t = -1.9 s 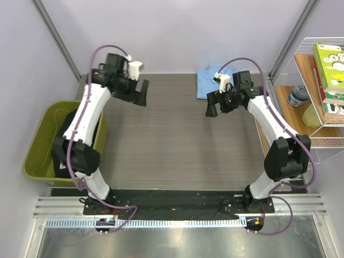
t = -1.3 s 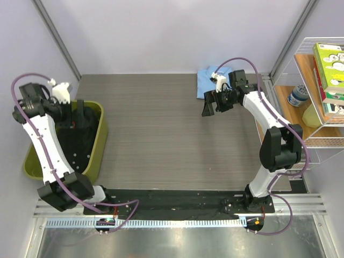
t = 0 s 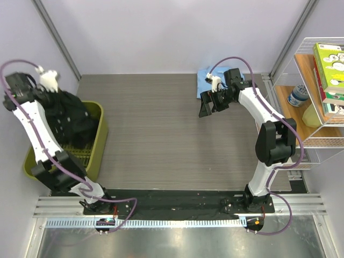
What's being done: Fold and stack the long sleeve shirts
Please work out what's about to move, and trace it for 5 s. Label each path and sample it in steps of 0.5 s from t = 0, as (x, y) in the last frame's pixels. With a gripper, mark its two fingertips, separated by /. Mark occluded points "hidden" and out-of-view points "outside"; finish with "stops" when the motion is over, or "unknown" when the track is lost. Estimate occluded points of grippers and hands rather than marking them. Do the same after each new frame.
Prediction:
black long sleeve shirt: (70, 118) (128, 82) (173, 90) (165, 119) (166, 145) (170, 150) (181, 146) (187, 143) (169, 146) (158, 149) (155, 150)
robot's left gripper: (65, 110)/(65, 110) (133, 52)/(133, 52) (143, 69)/(143, 69) (167, 91)/(179, 107) (136, 127)/(148, 131) (139, 136)/(146, 137) (128, 138)/(128, 138) (146, 117)/(157, 122) (143, 131)/(143, 131) (124, 143)/(124, 143) (125, 144)/(125, 144)
robot's right gripper: (200, 116)/(212, 112) (201, 114)/(213, 109) (211, 112)/(224, 107) (213, 119)/(225, 113) (196, 137)/(203, 127) (195, 149)/(196, 146) (226, 136)/(226, 135) (223, 140)/(223, 140) (211, 135)/(211, 132) (209, 131)/(215, 120) (173, 148)/(175, 139)

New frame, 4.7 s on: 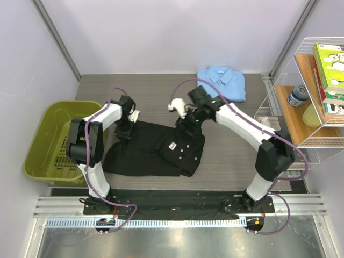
black long sleeve shirt: (155, 150) (156, 150) (160, 149) (166, 150) (170, 150) (170, 149) (171, 148) (172, 146) (174, 148) (177, 150) (180, 153)
robot's left gripper: (125, 143)/(125, 143) (125, 144)/(125, 144) (122, 144)/(122, 144) (122, 132)/(131, 134) (158, 131)/(166, 137) (178, 116)/(183, 126) (189, 127)/(190, 130) (189, 136)/(189, 136) (206, 172)/(206, 172) (155, 120)/(159, 126) (164, 132)/(169, 144)
robot's right gripper: (185, 136)/(188, 127) (170, 152)/(171, 144) (206, 143)/(206, 143) (234, 146)/(238, 131) (207, 122)/(214, 116) (199, 116)/(207, 110) (194, 122)/(196, 120) (196, 111)/(196, 111) (196, 99)/(196, 99) (199, 99)/(199, 99) (198, 108)/(198, 108)

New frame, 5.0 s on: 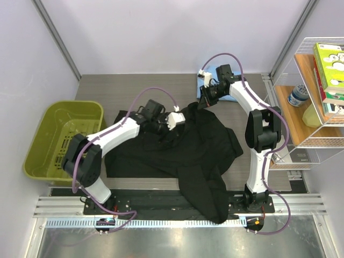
black long sleeve shirt: (180, 153) (180, 153) (178, 151) (180, 152) (179, 152) (178, 153) (178, 153) (179, 152) (186, 143) (197, 134) (197, 137)
robot's left gripper: (166, 133)/(171, 145) (175, 136)/(180, 146) (170, 105)/(170, 105) (172, 86)/(172, 86) (175, 88)/(175, 88) (140, 82)/(147, 91) (129, 102)/(133, 110) (131, 112)/(131, 113) (130, 89)/(130, 89) (120, 68)/(131, 79) (149, 108)/(156, 116)
robot's right gripper: (198, 109)/(198, 109) (198, 109)/(198, 109) (198, 116)/(198, 116) (198, 118)/(198, 118) (202, 112)/(202, 112) (202, 109)/(202, 109) (203, 110)/(203, 110) (206, 109)/(206, 109) (215, 89)/(215, 89) (226, 74)/(226, 74) (221, 100)/(221, 100)

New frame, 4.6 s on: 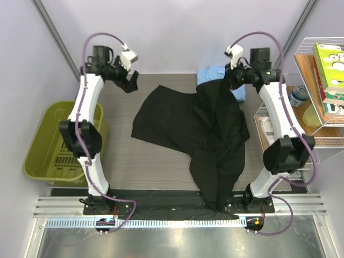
black long sleeve shirt: (200, 132) (196, 139) (191, 146) (190, 146) (190, 145) (190, 145) (190, 142) (187, 124) (196, 118) (200, 129) (184, 143)
robot's left gripper: (128, 78)/(138, 88) (149, 116)/(154, 123) (127, 157)/(130, 165) (129, 107)/(136, 115) (131, 109)/(137, 116) (129, 115)/(132, 121) (130, 117)/(130, 117) (123, 82)/(123, 82) (110, 91)/(110, 91) (82, 65)/(82, 65) (118, 99)/(118, 99)
robot's right gripper: (222, 83)/(222, 83) (222, 101)/(222, 101) (221, 122)/(221, 122) (216, 116)/(216, 116) (218, 114)/(218, 114) (218, 113)/(218, 113) (218, 111)/(218, 111) (233, 75)/(233, 75) (271, 77)/(271, 77) (329, 47)/(329, 47) (236, 85)/(236, 85)

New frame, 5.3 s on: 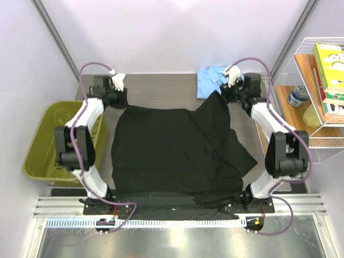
black long sleeve shirt: (181, 153) (181, 153) (181, 153) (181, 153) (181, 153) (179, 153) (177, 152) (178, 151) (178, 148) (179, 144) (180, 144)
robot's left gripper: (123, 103)/(128, 105) (130, 111)/(139, 117) (134, 128)/(141, 131) (134, 128)/(143, 132) (136, 124)/(145, 128) (139, 115)/(150, 120) (166, 84)/(178, 97) (182, 91)/(191, 107) (183, 94)/(183, 94) (172, 60)/(172, 60) (173, 61)/(173, 61)
robot's right gripper: (222, 94)/(231, 88) (233, 110)/(243, 103) (234, 139)/(241, 136) (240, 156)/(251, 153) (242, 160)/(249, 158) (241, 134)/(241, 134) (199, 104)/(199, 104) (189, 91)/(189, 91) (195, 88)/(200, 85) (229, 123)/(238, 120) (230, 137)/(239, 133)

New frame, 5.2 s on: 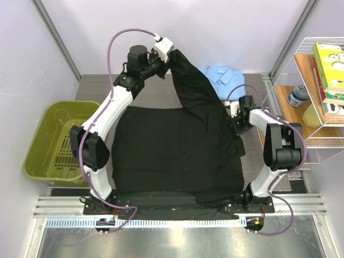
black long sleeve shirt: (180, 144) (183, 144) (184, 148) (183, 149) (183, 149) (183, 148) (183, 147) (183, 147) (183, 147) (184, 147) (185, 149)
robot's left gripper: (172, 63)/(172, 63) (172, 67)/(172, 67) (182, 77)/(182, 77) (186, 81)/(186, 81) (185, 82)/(185, 82) (187, 83)/(188, 84) (139, 80)/(146, 87) (136, 103)/(139, 106) (135, 105)/(136, 108) (136, 108)/(136, 108) (134, 104)/(134, 104)
robot's right gripper: (237, 135)/(237, 135) (236, 138)/(250, 134) (210, 83)/(224, 74) (191, 86)/(201, 73) (196, 90)/(206, 75) (193, 77)/(193, 77) (196, 75)/(196, 75) (198, 74)/(198, 74) (198, 74)/(198, 74) (203, 71)/(203, 71) (215, 67)/(215, 67)

